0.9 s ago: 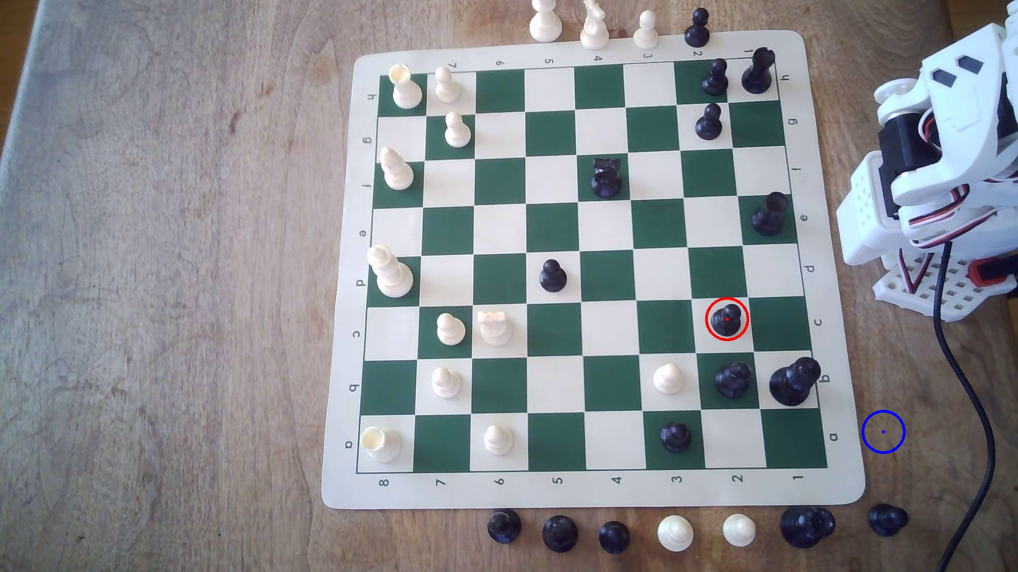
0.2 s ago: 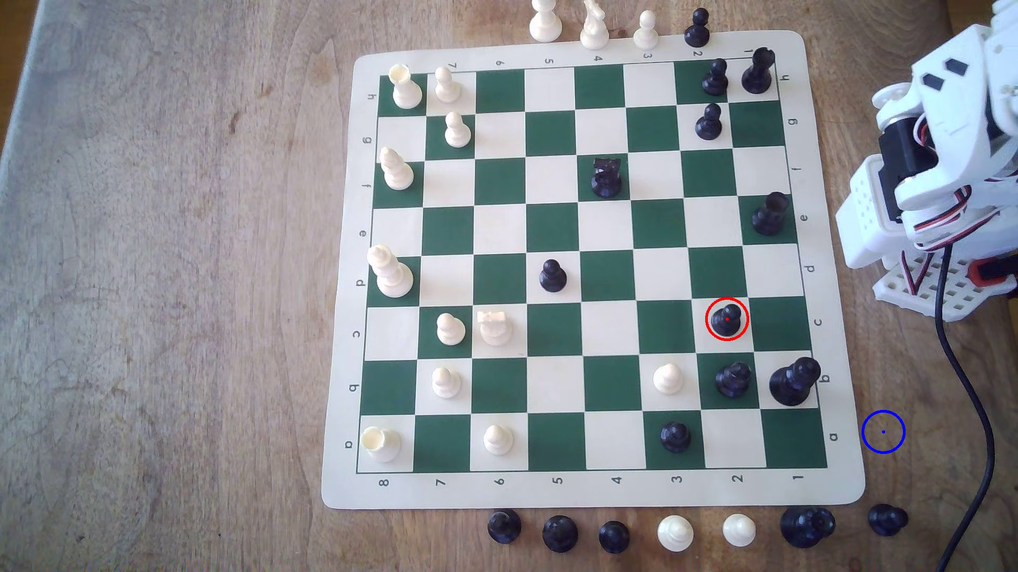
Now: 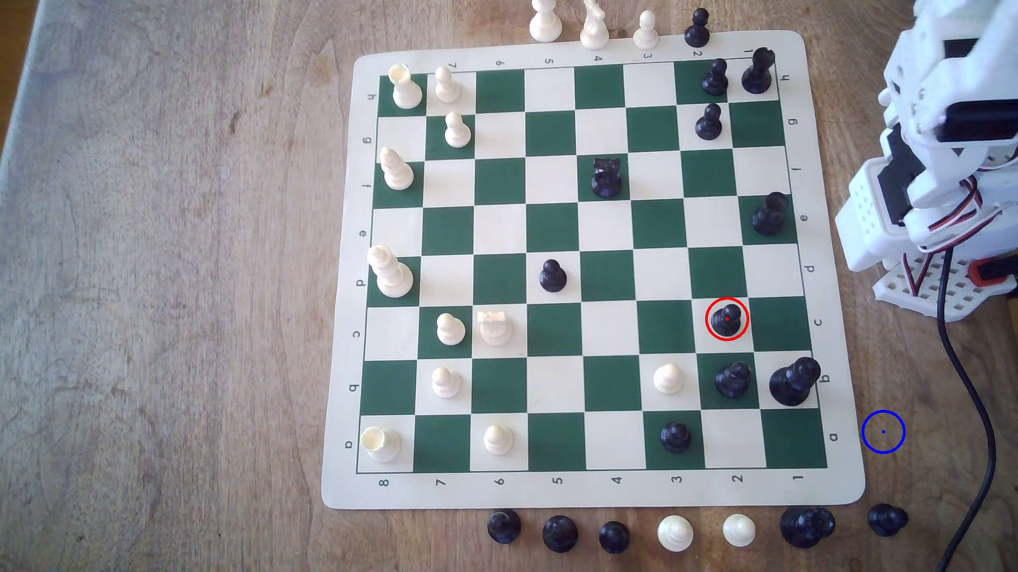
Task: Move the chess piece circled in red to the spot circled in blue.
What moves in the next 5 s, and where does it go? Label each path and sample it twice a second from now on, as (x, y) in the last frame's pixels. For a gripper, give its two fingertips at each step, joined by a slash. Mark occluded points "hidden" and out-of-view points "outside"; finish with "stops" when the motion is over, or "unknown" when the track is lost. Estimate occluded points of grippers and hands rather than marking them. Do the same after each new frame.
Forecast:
gripper: outside (645, 67)/(645, 73) (679, 150)/(682, 166) (734, 200)/(743, 219) (741, 242)/(757, 264) (741, 260)/(759, 282) (729, 281)/(752, 309) (721, 303)/(738, 324) (715, 309)/(732, 329) (719, 308)/(735, 326) (717, 309)/(726, 320)

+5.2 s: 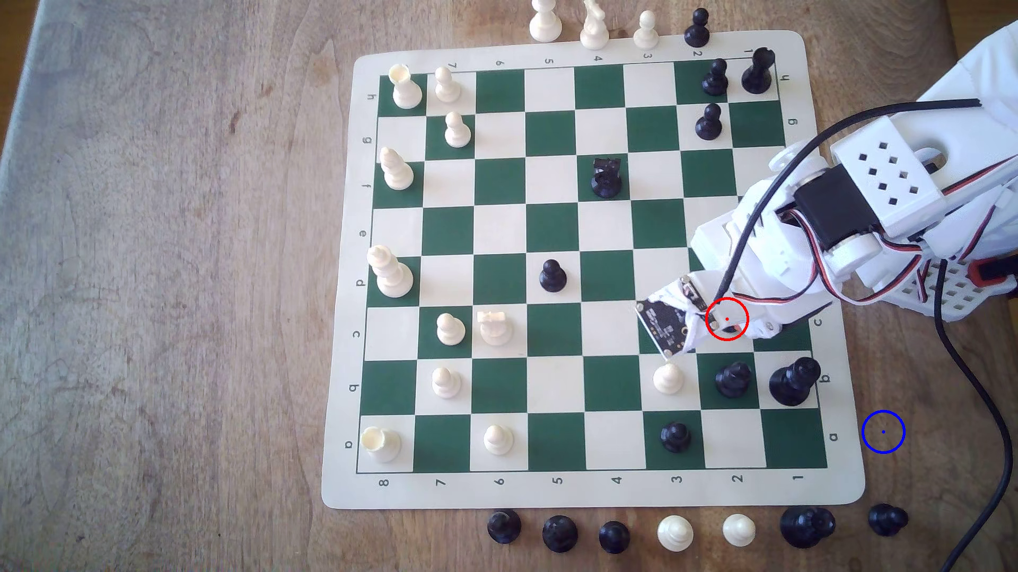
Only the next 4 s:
gripper: (721, 311)/(727, 319) (750, 299)/(758, 307) (865, 363)/(876, 369) (895, 426)/(906, 429) (880, 442)/(891, 445) (887, 439)/(897, 442) (885, 440)/(895, 443) (885, 441)/(895, 444) (886, 441)/(918, 449)

